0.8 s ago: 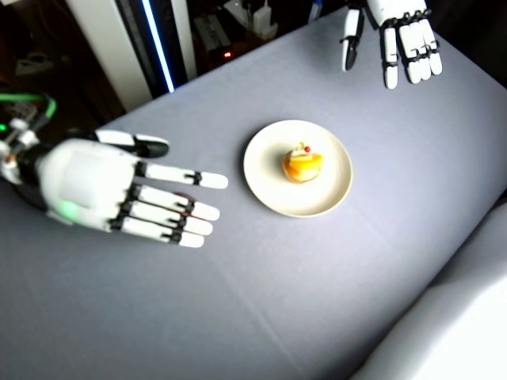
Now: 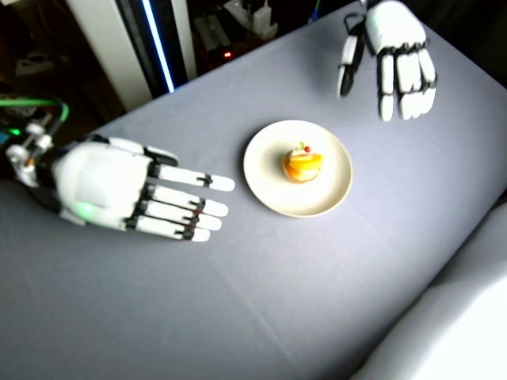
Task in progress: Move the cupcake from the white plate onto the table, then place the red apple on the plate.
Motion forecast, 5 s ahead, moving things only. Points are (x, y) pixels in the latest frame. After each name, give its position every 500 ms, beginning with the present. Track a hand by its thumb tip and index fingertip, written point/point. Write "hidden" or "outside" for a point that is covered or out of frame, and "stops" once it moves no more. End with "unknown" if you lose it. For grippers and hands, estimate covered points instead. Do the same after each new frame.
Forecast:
cupcake with fruit topping: (303, 164) (303, 164) (303, 164) (301, 163) (323, 138) (359, 95) (363, 99) (365, 117) stops
left robot hand: (176, 161)/(232, 185) (174, 147)/(235, 176) (172, 129)/(234, 153) (172, 133)/(233, 155) (173, 133)/(233, 154) (172, 131)/(231, 152) (166, 135)/(225, 157) (156, 150)/(218, 180) (157, 179)/(217, 206) (192, 192)/(237, 203) (247, 169)/(282, 175)
right robot hand: (341, 96)/(387, 119) (326, 123)/(367, 161) (300, 148)/(327, 192) (300, 148)/(318, 185) (322, 122)/(334, 158) (355, 79)/(368, 117) (347, 79)/(374, 111) (333, 85)/(381, 112) (331, 76)/(382, 93) (330, 68)/(384, 76) (325, 67)/(382, 74)

